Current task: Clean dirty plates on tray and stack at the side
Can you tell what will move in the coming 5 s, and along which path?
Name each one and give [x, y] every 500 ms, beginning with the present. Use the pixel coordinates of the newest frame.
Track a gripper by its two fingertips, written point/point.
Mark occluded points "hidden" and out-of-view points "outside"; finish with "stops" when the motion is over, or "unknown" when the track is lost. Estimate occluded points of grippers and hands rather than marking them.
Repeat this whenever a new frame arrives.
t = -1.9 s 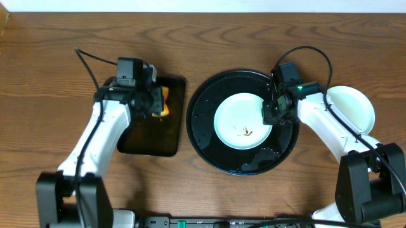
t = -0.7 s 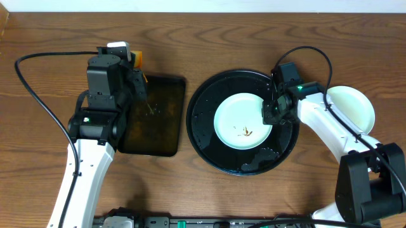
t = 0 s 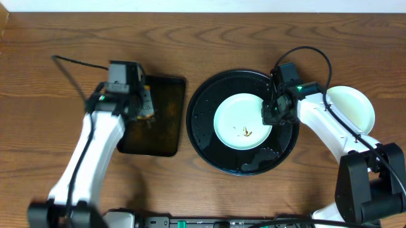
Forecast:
orange and green sponge: [145, 103] [160, 108] [200, 120] [240, 132] [226, 128] [200, 120] [174, 112] [165, 113] [159, 115] [157, 117] [155, 119]
pale green plate: [242, 122] [243, 123] [241, 127] [239, 132] [238, 132] [237, 132] [237, 131] [246, 121] [258, 109] [265, 99] [268, 93]
robot's left gripper: [141, 104]/[142, 104] [160, 108]/[161, 107] [201, 109]/[202, 109] [243, 132]/[244, 132] [244, 139]/[245, 139] [217, 122]/[218, 122] [178, 110]/[179, 110] [153, 114]/[154, 113] [151, 116]/[152, 116] [157, 117]/[158, 116] [148, 121]/[149, 120]
robot's right gripper: [271, 118]/[271, 118] [272, 120]/[272, 120] [266, 129]/[266, 129] [266, 132]/[266, 132] [266, 132]/[266, 132] [265, 133]/[265, 133] [259, 134]/[269, 135] [261, 131]/[261, 131] [278, 106]/[278, 106] [293, 92]/[293, 92] [294, 87]/[294, 87]

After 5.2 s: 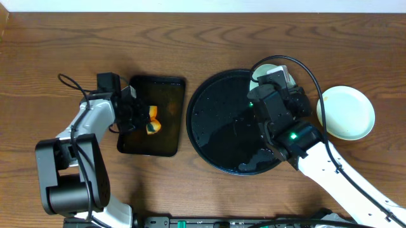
pale green plate: [272, 91] [273, 91] [273, 91] [284, 97] [317, 97] [347, 116] [347, 114] stops
robot's left gripper: [149, 120]/[149, 120] [148, 124]/[149, 123] [150, 122]/[150, 122] [146, 121]/[159, 120] [137, 111]/[159, 109] [142, 114]/[164, 112] [140, 124]/[164, 121] [132, 138]/[158, 134] [121, 144]/[149, 140] stops
robot's right gripper: [296, 87]/[296, 87] [297, 87]/[297, 87] [297, 88]/[297, 88] [316, 93]/[316, 93] [355, 103]/[355, 103] [381, 113]/[392, 121] [326, 113]/[344, 123] [313, 127]/[344, 139] [310, 137]/[345, 143] [308, 145]/[343, 150] [308, 140]/[345, 142]

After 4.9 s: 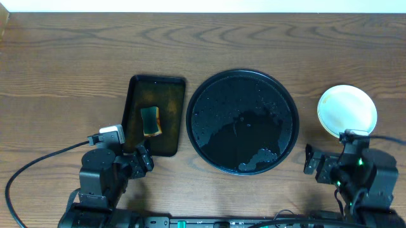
robot's left gripper: [120, 144]/[148, 140] [120, 145]/[148, 141] [120, 145]/[148, 141] [120, 145]/[147, 141] [120, 145]/[148, 141] [116, 147]/[143, 141] [111, 137]/[137, 131] [110, 133]/[136, 128] stops
robot's right gripper: [308, 146]/[344, 150] [301, 132]/[339, 127] [291, 132]/[326, 128] stops

